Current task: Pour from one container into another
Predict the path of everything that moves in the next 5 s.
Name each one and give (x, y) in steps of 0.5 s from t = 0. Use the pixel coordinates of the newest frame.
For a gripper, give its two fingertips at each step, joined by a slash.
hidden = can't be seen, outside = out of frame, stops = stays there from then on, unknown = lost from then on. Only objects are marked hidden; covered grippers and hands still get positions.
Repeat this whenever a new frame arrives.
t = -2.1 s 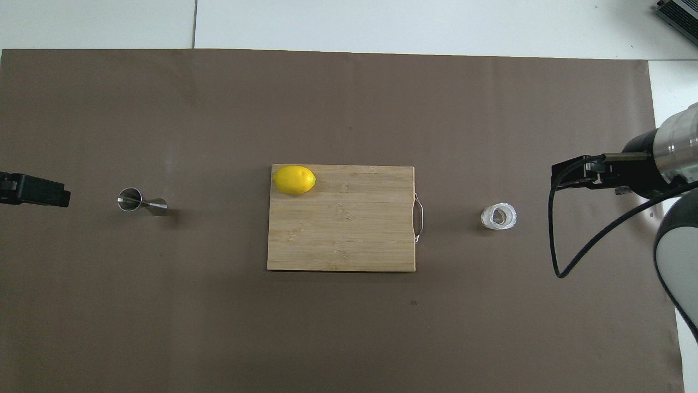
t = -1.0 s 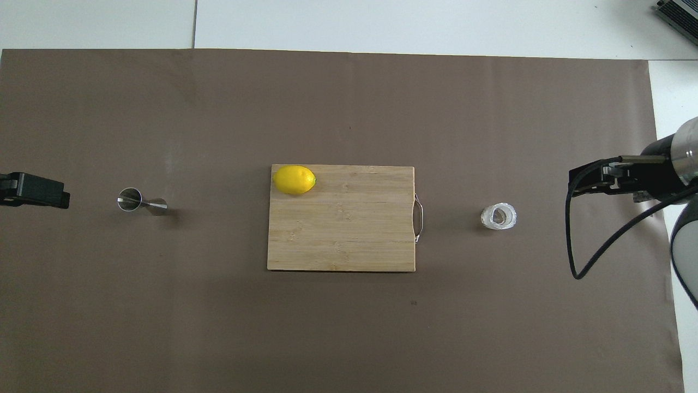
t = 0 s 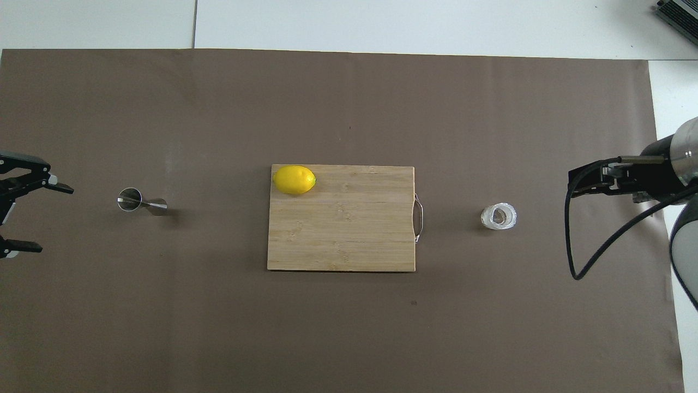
robot's left gripper: (66, 191)/(36, 245) (58, 192)/(44, 246) (60, 199)/(50, 251) (54, 210)/(49, 261) (44, 212)/(49, 258) (51, 211)/(57, 257) (69, 212)/(71, 258) (80, 205)/(79, 248) (137, 184)/(136, 224) (139, 183)/(139, 222) (141, 182)/(142, 220)

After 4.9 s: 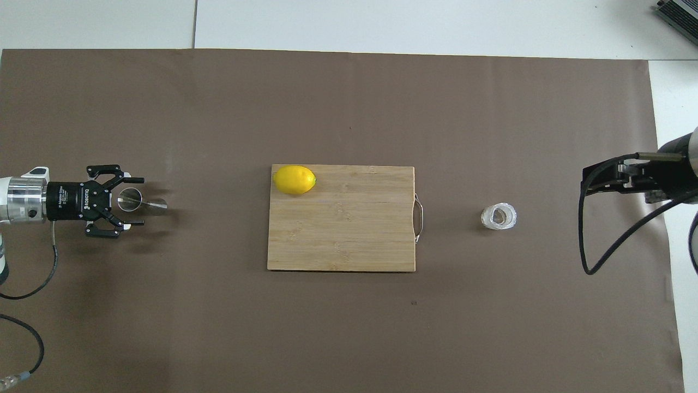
metal jigger: (142, 202) (142, 202) (142, 202) (142, 200) (140, 198) (139, 194) (155, 179) (197, 166) (259, 160) (312, 169) (336, 182)
robot's left gripper: (141, 182)/(141, 220) (139, 180)/(140, 218) (142, 186)/(142, 211) (140, 185)/(141, 209) (137, 191)/(138, 206) (138, 186)/(139, 201) (156, 171)/(158, 186) (199, 155)/(200, 171) (263, 147)/(265, 164) (315, 159)/(319, 175) (338, 172)/(343, 187)

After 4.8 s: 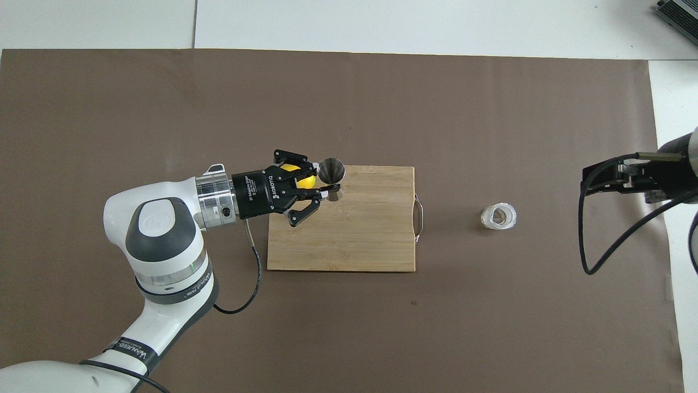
metal jigger: (333, 177) (342, 192) (348, 202) (351, 206) (352, 209) (351, 212) stops
robot's left gripper: (331, 168)/(336, 183) (342, 184)/(347, 199) (347, 194)/(352, 209) (350, 198)/(356, 212) (351, 202)/(356, 216) (350, 204)/(356, 218) (338, 192)/(354, 230) (331, 189)/(346, 227) (315, 192)/(323, 233) (264, 181)/(255, 226) (210, 170)/(187, 212)
robot's right gripper: (647, 195)/(585, 188) (647, 195)/(585, 188) (647, 195)/(585, 188) (647, 195)/(586, 188) (647, 195)/(586, 188) (647, 195)/(586, 188) (647, 195)/(586, 188) (649, 195)/(588, 191) (628, 190)/(578, 212) (590, 192)/(570, 237) (543, 197)/(548, 241)

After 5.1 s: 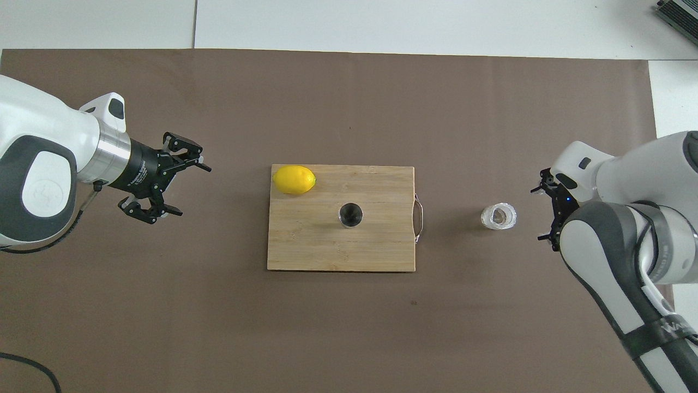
small clear glass: (498, 216) (498, 216) (498, 216) (498, 216) (498, 216) (498, 217) (497, 224) (496, 219) (482, 201) (451, 190) (418, 193)
robot's left gripper: (205, 169)/(179, 209) (160, 168)/(121, 191) (117, 171)/(63, 173) (93, 169)/(34, 166) (89, 174)/(29, 175) (87, 189)/(25, 189) (85, 189)/(24, 187) (72, 191)/(9, 188) (72, 192)/(10, 189) (71, 198)/(8, 195) (61, 199)/outside
robot's right gripper: (535, 193)/(542, 236) (516, 180)/(525, 220) (504, 194)/(515, 232) (495, 199)/(506, 236) (495, 203)/(505, 240) (493, 205)/(502, 241) (492, 211)/(499, 236) (492, 210)/(496, 231) (482, 189)/(486, 210) (446, 177)/(448, 201) (416, 181)/(418, 207)

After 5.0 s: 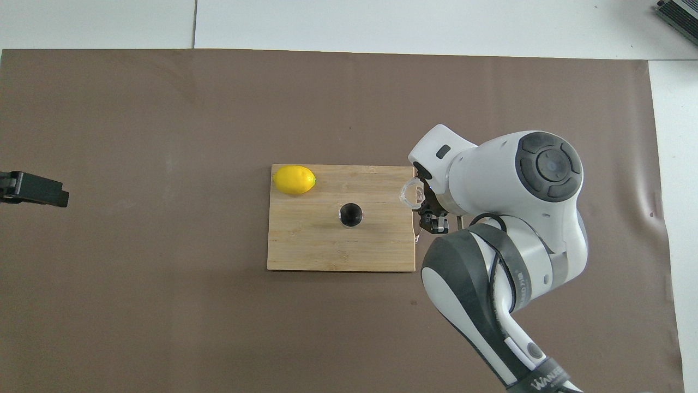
small clear glass: (416, 193) (406, 187) hidden hidden hidden (381, 196) (375, 198) (377, 195) (374, 199) (375, 197) (373, 206)
robot's right gripper: (416, 181)/(417, 207) (412, 174)/(412, 200) (396, 178)/(397, 203) (393, 179)/(395, 204) (382, 186)/(386, 210) (378, 184)/(383, 207) (371, 185)/(378, 208) (375, 181)/(381, 205) (372, 183)/(380, 206) (373, 180)/(382, 203) (371, 189)/(382, 211)

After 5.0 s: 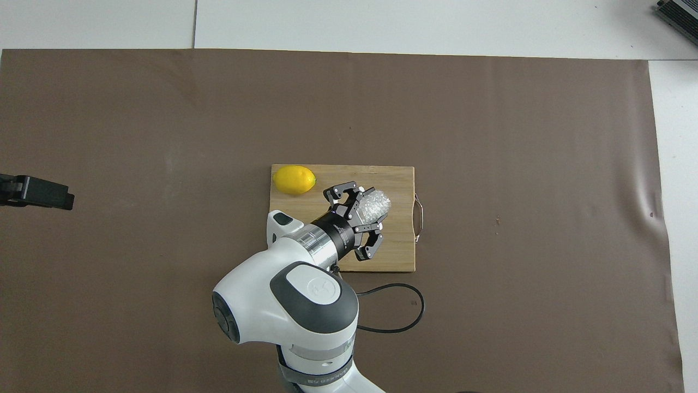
small clear glass: (373, 206) (375, 205) (376, 202) (377, 202) (378, 201) (377, 201) (376, 200) (384, 198) (384, 197) (399, 187) hidden
robot's right gripper: (371, 189)/(382, 211) (373, 188)/(385, 210) (374, 182)/(386, 204) (375, 183)/(388, 204) (376, 181)/(389, 202) (375, 182)/(388, 202) (374, 181)/(387, 202) (382, 179)/(393, 201) (381, 178)/(390, 202) (410, 169)/(416, 194) (438, 166)/(440, 191)

